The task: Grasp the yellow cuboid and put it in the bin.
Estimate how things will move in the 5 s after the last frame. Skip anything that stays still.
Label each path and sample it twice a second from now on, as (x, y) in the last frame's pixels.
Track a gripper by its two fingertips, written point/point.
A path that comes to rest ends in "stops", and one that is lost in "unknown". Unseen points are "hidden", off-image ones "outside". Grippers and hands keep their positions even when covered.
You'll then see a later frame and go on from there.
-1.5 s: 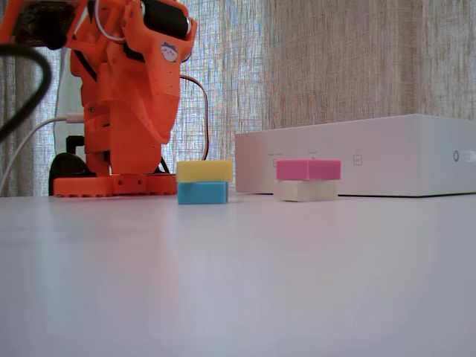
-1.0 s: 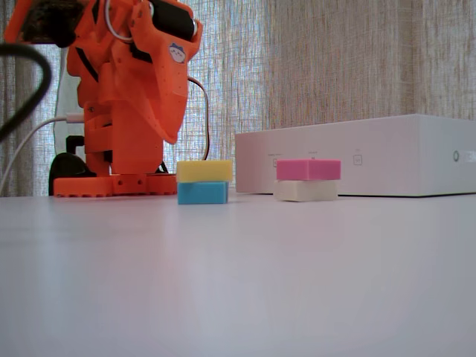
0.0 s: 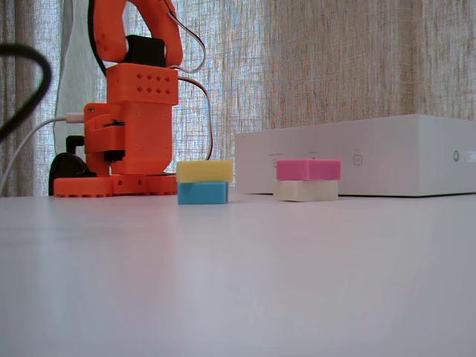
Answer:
yellow cuboid: (205, 171) (205, 171) (205, 171) (205, 171) (205, 171) (205, 171) (205, 171) (205, 171) (207, 149) (212, 113) (267, 3)
orange robot gripper: outside outside (198, 149)/(216, 135) (199, 152)/(217, 137) (196, 158)/(212, 147) (196, 170)/(206, 162) (196, 174)/(205, 169) (197, 176)/(205, 172) (200, 153)/(208, 150) (204, 114)/(213, 111) outside

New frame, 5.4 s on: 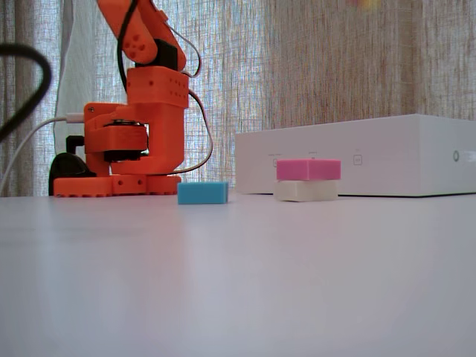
yellow cuboid: (366, 1) (342, 120) hidden hidden hidden hidden hidden hidden hidden hidden hidden
orange robot gripper: outside (321, 123)/(367, 116) outside outside (190, 76)/(193, 74) (188, 120)/(191, 118) (184, 142)/(187, 141) stops

